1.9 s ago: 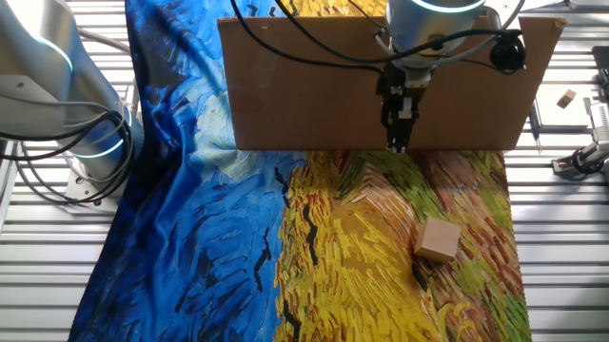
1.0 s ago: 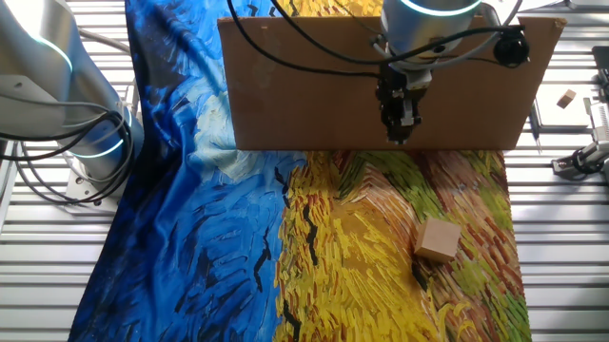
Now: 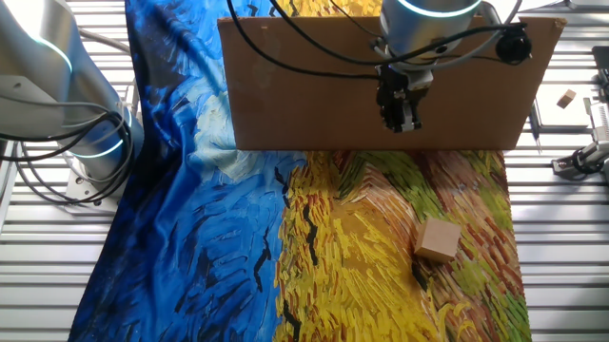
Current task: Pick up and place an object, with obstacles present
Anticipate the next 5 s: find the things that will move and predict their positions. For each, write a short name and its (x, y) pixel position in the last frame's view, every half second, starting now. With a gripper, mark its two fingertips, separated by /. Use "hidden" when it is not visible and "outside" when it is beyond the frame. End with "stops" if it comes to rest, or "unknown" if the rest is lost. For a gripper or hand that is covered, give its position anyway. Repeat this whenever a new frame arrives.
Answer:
gripper: (388, 124)/(388, 124) (388, 124)/(388, 124) (388, 124)/(388, 124) (388, 124)/(388, 124) (387, 124)/(387, 124) (388, 127)/(388, 127) (409, 167)/(409, 167) (432, 200)/(432, 200) stops

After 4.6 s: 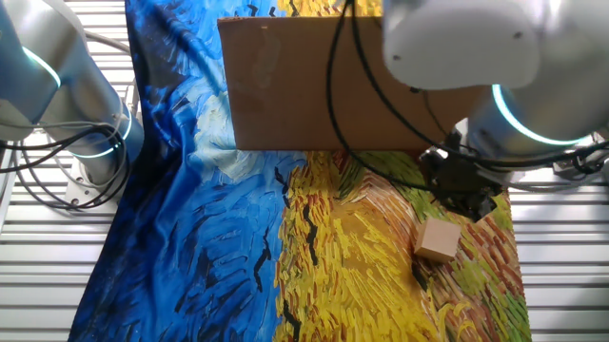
gripper: (435, 200)/(435, 200) (438, 206)/(438, 206) (465, 234)/(465, 234) (474, 247)/(474, 247) (468, 241)/(470, 243) (464, 238)/(476, 245) (452, 229)/(491, 252) (448, 227)/(494, 253) (451, 229)/(495, 253) (449, 229)/(494, 252) (442, 223)/(497, 250)

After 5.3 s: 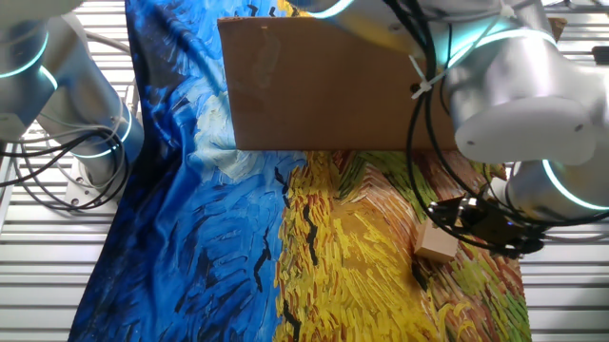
wooden cube: (438, 240) (438, 240) (438, 240) (438, 240) (438, 240) (439, 241) (442, 241) (449, 239) (456, 239) (462, 236) (459, 220)
gripper: (437, 224)/(490, 251) (430, 226)/(481, 252) (419, 227)/(469, 253) (417, 228)/(466, 253) (418, 229)/(465, 252) (422, 232)/(458, 252) (425, 233)/(454, 248) (428, 226)/(458, 243) (438, 227)/(471, 245) (443, 228)/(477, 246) (444, 227)/(477, 246)

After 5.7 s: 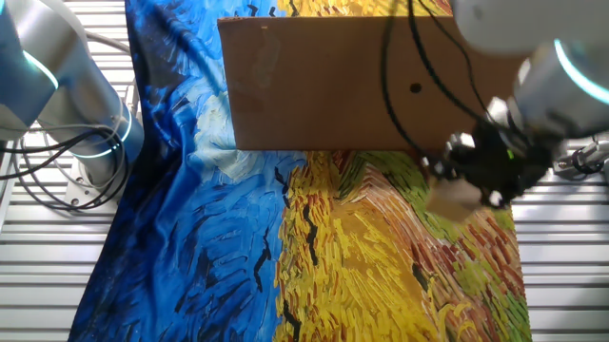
wooden cube: (455, 197) (433, 164) (432, 165) (432, 165) (424, 112) (403, 68) (404, 69) (405, 63) (404, 31) (400, 0) hidden
gripper: (433, 178)/(467, 198) (415, 148)/(449, 170) (416, 151)/(451, 171) (415, 147)/(450, 167) (399, 85)/(433, 105) (389, 56)/(422, 76) (387, 57)/(422, 76) (388, 56)/(422, 75) (390, 8)/(423, 26) outside outside

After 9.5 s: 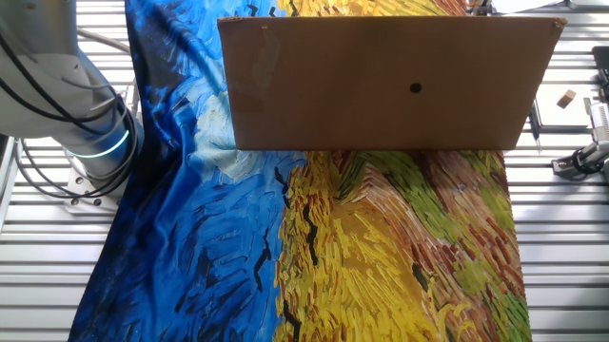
wooden cube: hidden hidden hidden hidden (350, 0) (345, 1) (341, 7) (341, 7) (341, 8) (342, 8) (335, 9)
gripper: outside outside outside outside outside outside/(356, 11) (332, 6)/(354, 16) (332, 6)/(354, 17) (331, 7)/(354, 17) (331, 7)/(354, 17) (321, 9)/(344, 19)

